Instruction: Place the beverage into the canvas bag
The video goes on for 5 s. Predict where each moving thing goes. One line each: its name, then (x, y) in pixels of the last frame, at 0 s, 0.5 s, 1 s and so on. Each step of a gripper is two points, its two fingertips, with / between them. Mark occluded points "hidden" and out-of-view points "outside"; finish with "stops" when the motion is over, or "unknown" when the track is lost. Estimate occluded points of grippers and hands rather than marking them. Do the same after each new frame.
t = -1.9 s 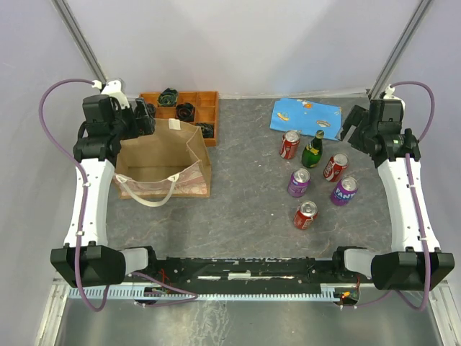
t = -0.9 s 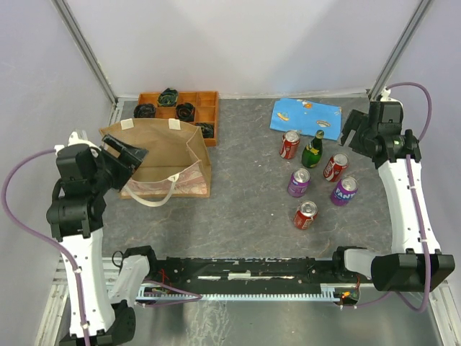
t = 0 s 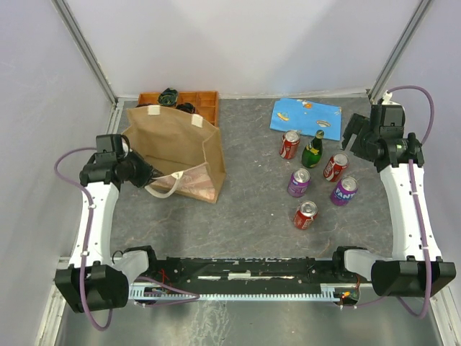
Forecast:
tan canvas bag: (175, 154) (208, 175) (238, 174) (243, 174) (249, 181) stops
robot's left gripper: (161, 174)/(161, 174) (185, 182)/(185, 182) (213, 176)/(213, 176) (213, 167)/(223, 169) (225, 175)/(225, 175) (206, 144)/(222, 148) (194, 137)/(210, 136) (195, 140)/(210, 139) (197, 145)/(211, 144) (195, 143)/(210, 142) (193, 144)/(208, 142)
robot's right gripper: (343, 144)/(370, 155) (345, 148)/(372, 158) (344, 147)/(372, 157) (331, 143)/(357, 150) (324, 141)/(349, 146) (316, 144)/(341, 147) (313, 139)/(337, 142) (310, 136)/(331, 140) (317, 135)/(325, 136) (316, 139)/(325, 140) (317, 128)/(326, 129)

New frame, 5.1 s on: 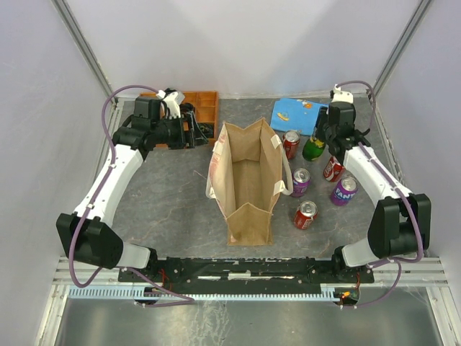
green glass bottle: (316, 143) (313, 121) (297, 127) (279, 125) (258, 142) (253, 157) (254, 164) (255, 162) stops
robot's left gripper: (193, 144)/(208, 142) (190, 142)/(205, 140) (189, 142)/(205, 140) (193, 140)/(209, 138) (196, 138)/(212, 137) (209, 144)/(224, 145) (211, 151)/(226, 153) (210, 158)/(225, 160) stops
robot's right gripper: (317, 127)/(326, 128) (315, 100)/(325, 101) (301, 99)/(311, 100) (282, 92)/(292, 92) (253, 114)/(263, 113) (244, 139)/(254, 136) (248, 148)/(257, 146) (249, 149)/(257, 146) (249, 147)/(257, 144) (246, 144)/(265, 138) (244, 111)/(268, 106)

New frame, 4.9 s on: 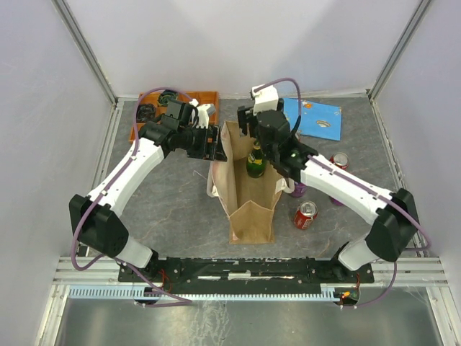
red cola can: hidden (290, 144) (290, 144) (290, 144) (291, 145) (284, 140) (273, 132) (263, 124) (241, 143) (236, 154) (237, 159)
robot's right gripper: (243, 115)/(267, 110) (298, 76)/(320, 80) (282, 125)/(301, 128) (282, 138)/(298, 141) (282, 146)/(300, 148) (286, 148)/(303, 149) (292, 114)/(312, 116) (270, 115)/(291, 116) (230, 148)/(249, 144) (228, 155)/(247, 149) (230, 165)/(247, 158)

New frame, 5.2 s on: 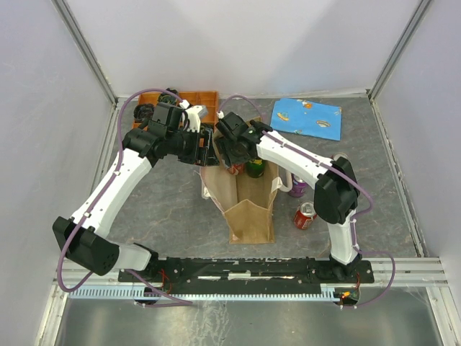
green glass bottle: (256, 159) (257, 160) (258, 160) (259, 160) (259, 160) (260, 159) (260, 158) (262, 156) stops
red cola can: (237, 162) (239, 164) (241, 166) (243, 168) (246, 169) (247, 172) (245, 174) (243, 167) (246, 167) stops
robot's right gripper: (229, 165)/(246, 159) (230, 168)/(247, 162) (233, 170)/(250, 164) (236, 172)/(252, 165) (239, 175)/(255, 165) (239, 178)/(253, 167) (238, 177)/(252, 167) (238, 172)/(253, 161) (241, 170)/(256, 160) (241, 164)/(258, 152) (241, 161)/(259, 149)

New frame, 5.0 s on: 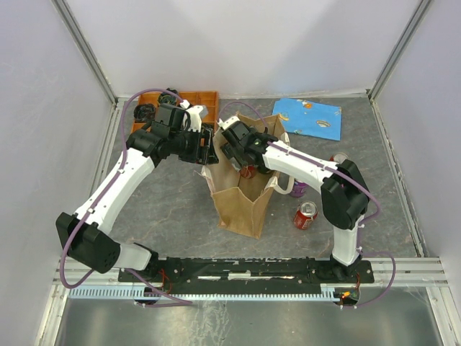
tan canvas bag: (246, 175) (247, 175) (247, 175) (249, 175) (255, 176) (258, 176) (252, 174) stops
red cola can: (335, 167) (335, 167) (335, 167) (335, 167) (335, 167) (335, 167) (335, 167) (335, 167) (335, 167) (330, 144) (315, 108)
robot's left gripper: (203, 158)/(218, 161) (204, 158)/(218, 161) (204, 158)/(218, 161) (203, 157)/(218, 160) (212, 168)/(225, 174) (208, 183)/(220, 188) stops
robot's right gripper: (241, 161)/(259, 149) (241, 155)/(259, 143) (242, 152)/(259, 140) (238, 143)/(258, 131) (287, 120)/(310, 118) (304, 129)/(328, 131) (295, 117)/(318, 119) (326, 124)/(351, 130) (328, 160)/(352, 165) (330, 168)/(348, 171) (306, 101)/(326, 102)

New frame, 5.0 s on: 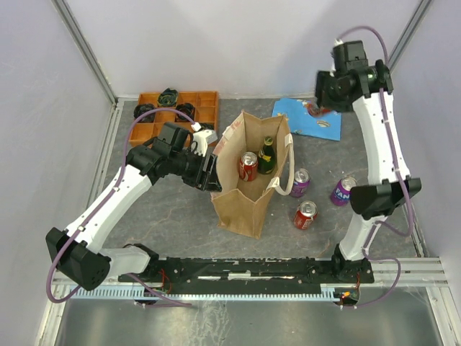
red cola can: (321, 107) (260, 128) (255, 162) (257, 164) (260, 164) (262, 170) (263, 175) stops
robot's right gripper: (314, 109)/(334, 111) (253, 144)/(273, 137) (251, 169)/(269, 162) (252, 169)/(270, 162) (256, 168)/(274, 160) (259, 175)/(276, 167) (258, 181)/(275, 173) (257, 183)/(273, 176) (256, 184)/(277, 173) (248, 159)/(272, 149) (308, 126)/(336, 126)

